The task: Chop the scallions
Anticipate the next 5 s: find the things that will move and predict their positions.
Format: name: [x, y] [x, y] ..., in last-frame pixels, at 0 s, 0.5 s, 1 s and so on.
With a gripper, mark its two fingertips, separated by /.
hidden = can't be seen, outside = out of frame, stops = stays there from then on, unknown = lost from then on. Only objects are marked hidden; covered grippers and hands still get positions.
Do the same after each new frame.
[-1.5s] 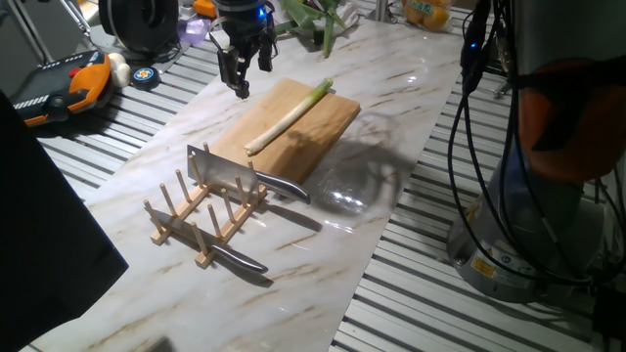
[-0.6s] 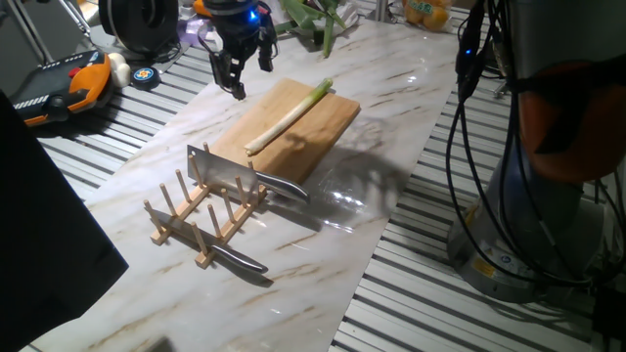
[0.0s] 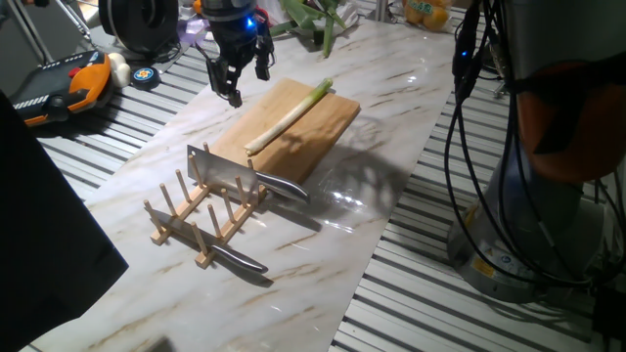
gripper: [235, 104]/[264, 79] [231, 114]/[260, 88] [226, 118]/[256, 92] [225, 117]/[255, 92] [225, 117]/[255, 91] [225, 118]/[255, 91] [226, 118]/[254, 91] [227, 118]/[252, 91] [214, 120]/[240, 93] [206, 128]/[235, 103] [205, 137]/[233, 112]

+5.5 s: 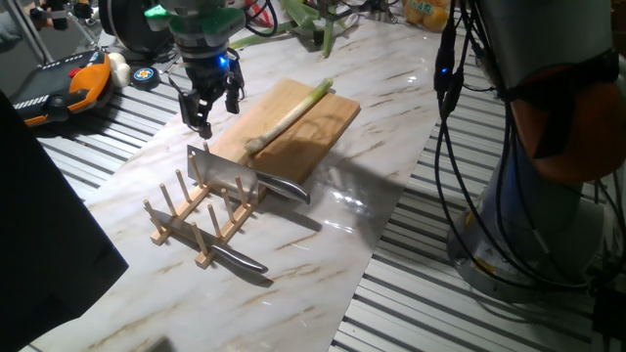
gripper: [204, 139]/[233, 114] [204, 139]/[233, 114] [204, 139]/[233, 114] [204, 139]/[232, 114] [205, 139]/[232, 114] [201, 141]/[229, 115] [201, 140]/[228, 115] [199, 141]/[227, 115] [201, 145]/[230, 120] [204, 156]/[233, 131] [206, 168]/[234, 143]

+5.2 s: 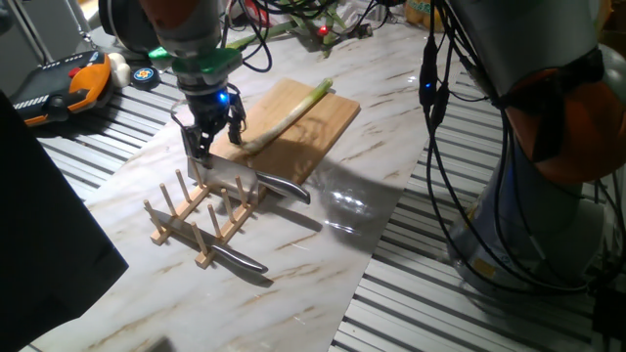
steel cleaver: [242, 177] [242, 177] [242, 177] [242, 177] [242, 177] [242, 177] [240, 175] [238, 170] [236, 164] [239, 152] [245, 145]
gripper: [208, 170]/[236, 146] [212, 180]/[238, 156] [215, 184]/[241, 160] [216, 183]/[237, 165] [219, 181]/[235, 167] [221, 180]/[233, 170] [225, 176]/[227, 175] [222, 174]/[223, 173] [219, 160]/[220, 159] [222, 151]/[223, 150] [227, 138]/[228, 137]

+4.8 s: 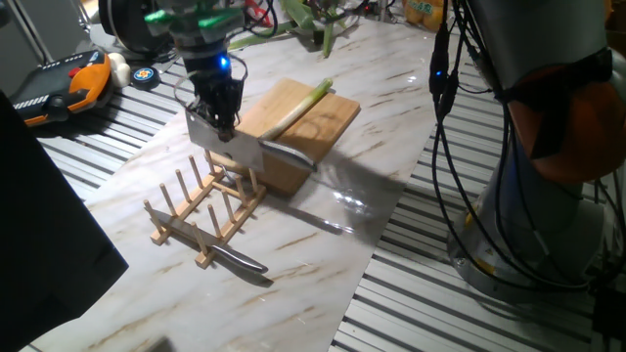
steel cleaver: [243, 146] [247, 144] [249, 144] [249, 145] [249, 147] [249, 148] [249, 149] [249, 150] [257, 130] [262, 122] [262, 120]
gripper: [226, 141]/[227, 140] [230, 138]/[231, 137] [233, 138]/[234, 137] [232, 138]/[233, 137] [231, 140]/[232, 139] [231, 140]/[232, 139] [231, 140]/[232, 139] [231, 139]/[233, 138] [238, 122]/[239, 121] [246, 113]/[247, 112] [245, 112]/[246, 111]

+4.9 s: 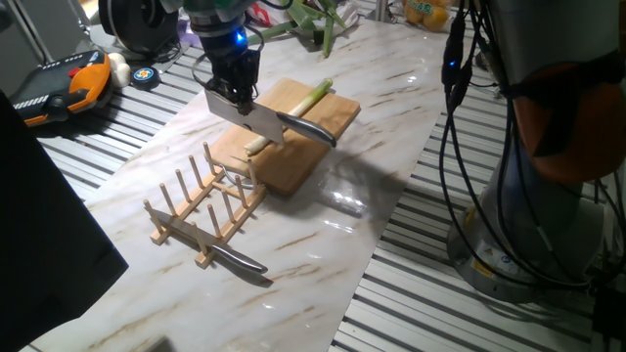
steel cleaver: [263, 120] [259, 121] [254, 122] [251, 122] [258, 115] [261, 114] [260, 116] [257, 122] [259, 127] [262, 130] [265, 133]
gripper: [246, 112]/[247, 111] [242, 113]/[244, 112] [238, 113]/[239, 112] [236, 113]/[237, 112] [243, 110]/[244, 109] [249, 108]/[250, 107] [247, 112]/[248, 111] [243, 118]/[244, 117] [245, 121]/[246, 121] [250, 135]/[251, 134] [253, 136]/[254, 135]

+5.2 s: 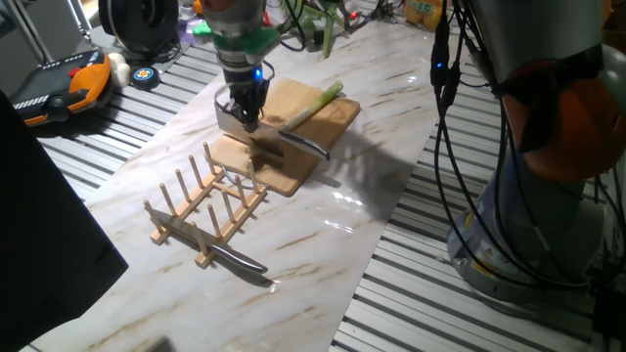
gripper: [253, 133]/[254, 132] [252, 129]/[253, 128] [254, 135]/[255, 134] [259, 133]/[260, 132] [261, 139]/[262, 138] [260, 143]/[261, 142] [258, 138]/[259, 138] [256, 131]/[257, 131] [258, 121]/[259, 120] [260, 124]/[261, 123] [262, 127]/[263, 127]

